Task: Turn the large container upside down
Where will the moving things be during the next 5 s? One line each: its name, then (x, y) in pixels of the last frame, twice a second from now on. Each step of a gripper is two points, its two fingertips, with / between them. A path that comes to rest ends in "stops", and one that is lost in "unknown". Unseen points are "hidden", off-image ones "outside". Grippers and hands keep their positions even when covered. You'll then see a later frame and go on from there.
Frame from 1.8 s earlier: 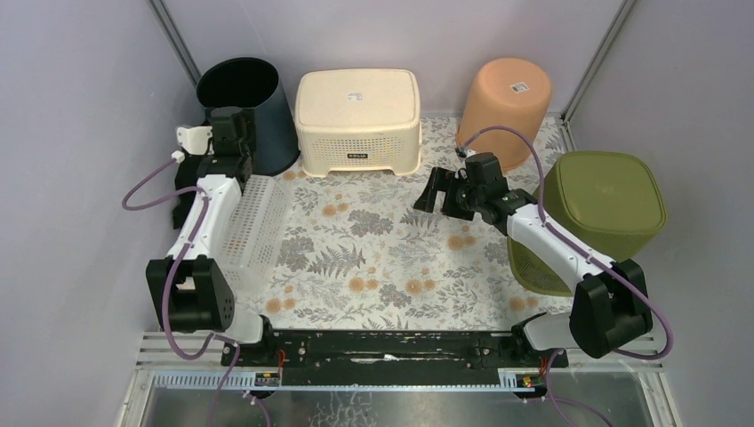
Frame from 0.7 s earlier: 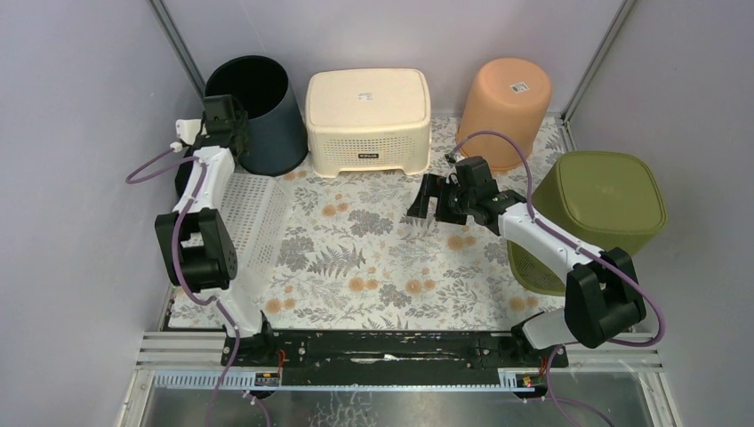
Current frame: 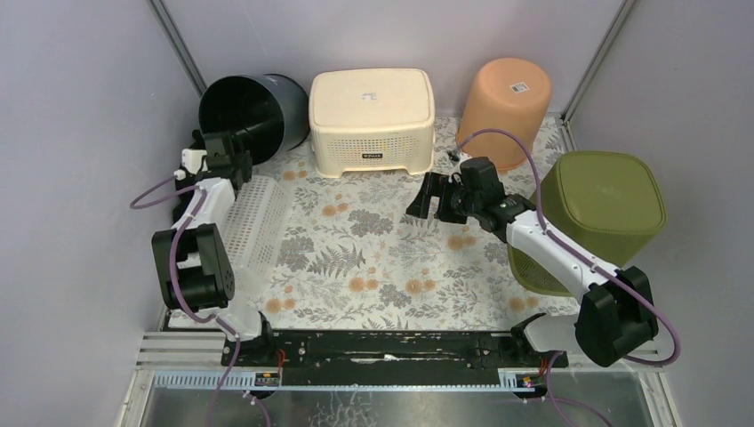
large dark blue bin: (254, 117) (263, 130) (270, 120) (303, 121) (336, 124) (389, 178) (434, 224) (432, 225) (424, 220) (413, 206) (402, 193)
cream perforated basket: (371, 121) (384, 121) (398, 121) stops
robot's left gripper: (248, 161)/(248, 161) (245, 170)/(245, 170) (248, 160)/(248, 160) (250, 126)/(250, 126) (293, 164)/(293, 164) (359, 201)/(359, 201) (382, 242)/(382, 242) (383, 246)/(384, 245) (367, 253)/(376, 248) (356, 254)/(367, 248) (341, 245)/(354, 238)
robot's right gripper: (407, 211)/(433, 215) (406, 219)/(433, 222) (410, 218)/(438, 221) (417, 214)/(446, 217) (439, 204)/(471, 206) (452, 213)/(486, 216) (457, 217)/(492, 220) (451, 220)/(486, 223) (449, 224)/(483, 226) stops

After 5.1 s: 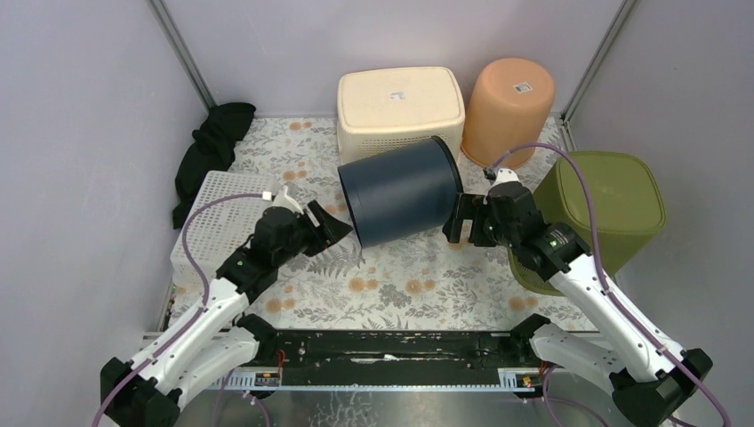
large dark blue bin: (401, 191) (401, 191) (401, 191) (404, 191) (407, 193) (427, 181) (455, 153) (485, 148) (517, 148) (543, 144) (542, 158)
orange bucket: (508, 112) (508, 112) (508, 112) (508, 112) (508, 112) (508, 112) (508, 112) (516, 108) (528, 102) (539, 104) (539, 105)
olive green bin: (588, 221) (588, 221) (588, 221) (588, 221) (588, 221) (588, 221) (588, 221) (589, 223) (592, 225) (598, 231) (603, 238)
robot's left gripper: (335, 236)/(352, 227) (346, 207)/(360, 191) (365, 195)/(369, 184) (373, 193)/(374, 191) (376, 186)/(376, 186) (380, 178)/(380, 177) (404, 144)/(404, 143) (442, 147)/(441, 146) (466, 135)/(465, 134) (480, 138)/(479, 137) (478, 157)/(473, 154)
robot's right gripper: (444, 227)/(477, 230) (444, 228)/(478, 231) (445, 230)/(479, 232) (445, 231)/(478, 233) (447, 231)/(481, 233) (460, 224)/(496, 225) (472, 216)/(509, 217) (478, 217)/(516, 217) (478, 215)/(518, 215) (472, 213)/(512, 211) (467, 211)/(506, 209)

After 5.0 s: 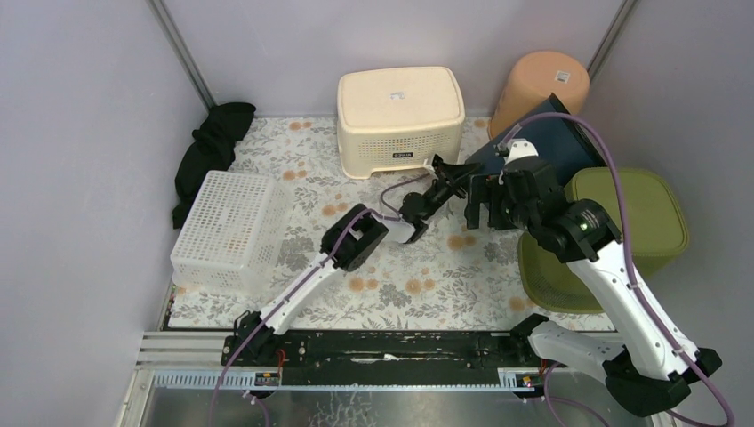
large dark blue bin: (542, 159) (573, 163) (573, 166) (573, 166) (573, 166) (573, 166) (557, 170) (542, 176) (543, 176) (554, 171) (537, 173)
robot's left gripper: (476, 161)/(470, 156) (458, 183)/(450, 171) (477, 160)/(474, 148) (509, 152)/(514, 140) (506, 163)/(516, 153) (526, 170)/(534, 165) (511, 166)/(511, 166) (486, 175)/(487, 175) (496, 172)/(506, 164) (517, 168)/(518, 167) (494, 168)/(494, 168)
robot's right gripper: (466, 211)/(505, 208) (473, 205)/(510, 209) (482, 177)/(519, 184) (487, 173)/(525, 181) (484, 175)/(521, 182) (483, 178)/(520, 185) (482, 182)/(518, 188) (479, 185)/(515, 191) (478, 187)/(514, 193) stops

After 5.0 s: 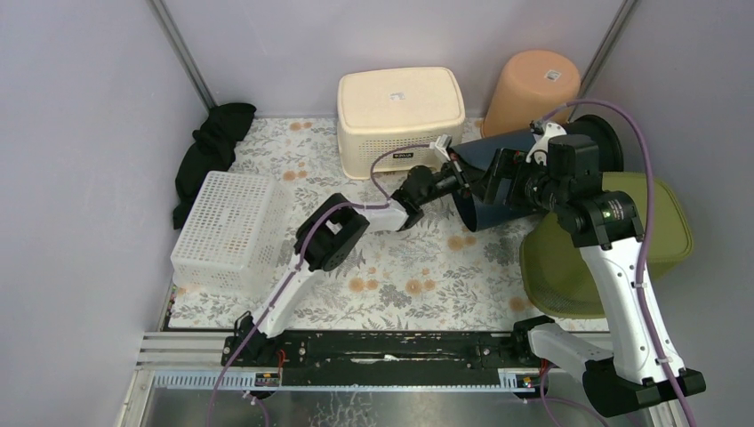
large dark blue bin: (536, 173) (515, 173) (492, 179) (472, 190) (468, 186) (475, 181) (481, 180) (490, 178) (501, 176) (509, 174) (516, 172)
orange bucket: (530, 104) (522, 103) (510, 103) (503, 105) stops
robot's left gripper: (492, 168)/(492, 168) (468, 166)/(468, 165) (448, 170)/(448, 170) (421, 178)/(421, 178) (421, 179)/(421, 178) (439, 173)/(440, 168) (458, 170)/(461, 164) (459, 169)/(459, 169) (464, 165)/(464, 165) (478, 160)/(478, 160) (473, 161)/(473, 161)
robot's right gripper: (473, 187)/(508, 193) (476, 183)/(512, 189) (481, 163)/(519, 170) (490, 154)/(527, 164) (526, 141)/(557, 160) (520, 133)/(547, 152) (505, 135)/(534, 151) (506, 139)/(536, 154) (515, 124)/(550, 137) (518, 119)/(556, 131) (521, 121)/(559, 133)

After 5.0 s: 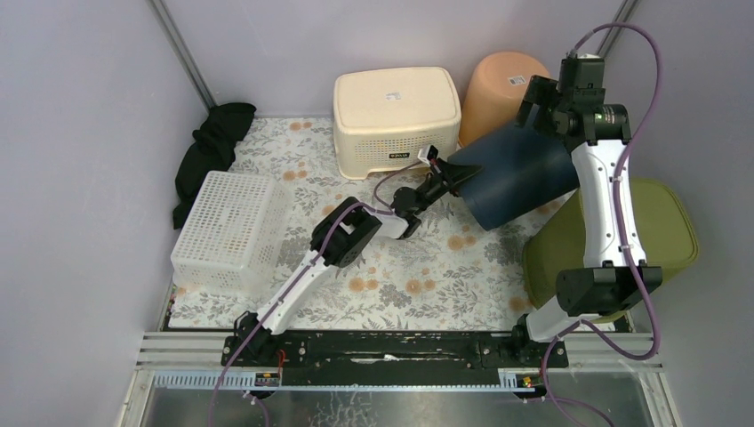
large dark blue bin: (516, 172) (514, 173) (512, 174) (510, 175) (502, 175) (494, 175) (494, 168) (503, 162) (546, 162) (569, 157) (595, 151)
robot's left gripper: (473, 161)/(473, 161) (473, 166)/(473, 166) (475, 167)/(475, 167) (472, 170)/(467, 164) (458, 181)/(458, 172) (429, 219)/(442, 211) (422, 218)/(436, 211) (437, 202)/(452, 196) (445, 209)/(461, 204) (401, 200)/(421, 195) (323, 191)/(352, 182)
robot's right gripper: (522, 120)/(560, 132) (545, 110)/(583, 126) (534, 123)/(557, 132) (543, 118)/(547, 119) (519, 117)/(522, 118) (469, 140)/(473, 140) (461, 159)/(482, 160) (476, 149)/(511, 151) (447, 161)/(477, 163) (484, 173)/(513, 182) (476, 192)/(507, 199)

